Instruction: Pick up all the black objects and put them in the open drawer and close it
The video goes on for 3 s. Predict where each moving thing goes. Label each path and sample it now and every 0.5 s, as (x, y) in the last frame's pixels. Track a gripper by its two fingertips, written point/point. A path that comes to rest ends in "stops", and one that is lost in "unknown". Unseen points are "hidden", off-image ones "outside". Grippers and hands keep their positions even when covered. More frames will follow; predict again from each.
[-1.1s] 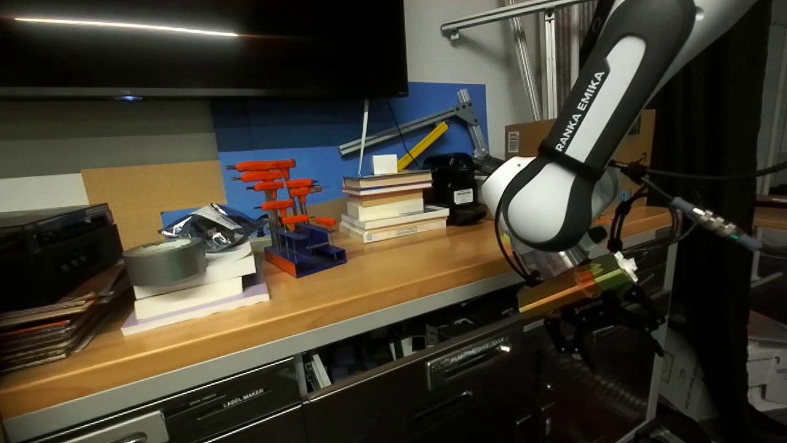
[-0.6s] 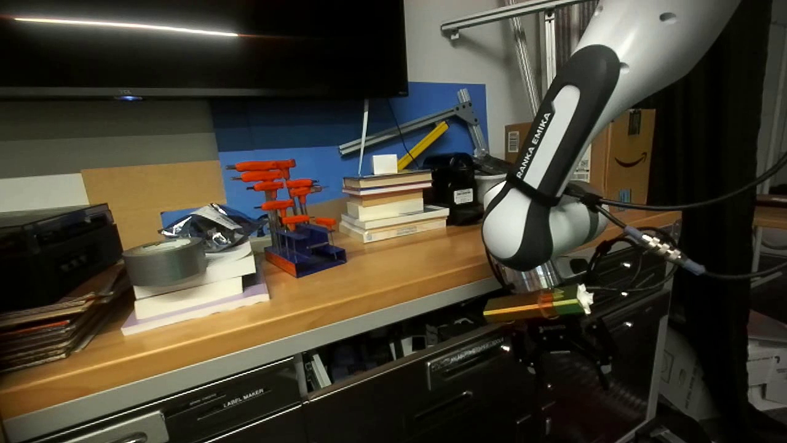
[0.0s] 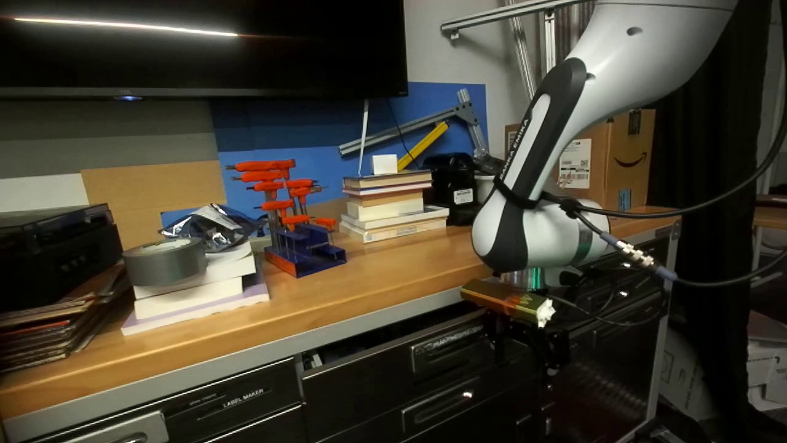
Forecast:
gripper: (545, 385)/(500, 364) (503, 387)/(465, 361) (493, 389)/(456, 362) (540, 380)/(492, 368) (579, 326)/(522, 333) (604, 258)/(547, 271) (655, 203)/(604, 210)

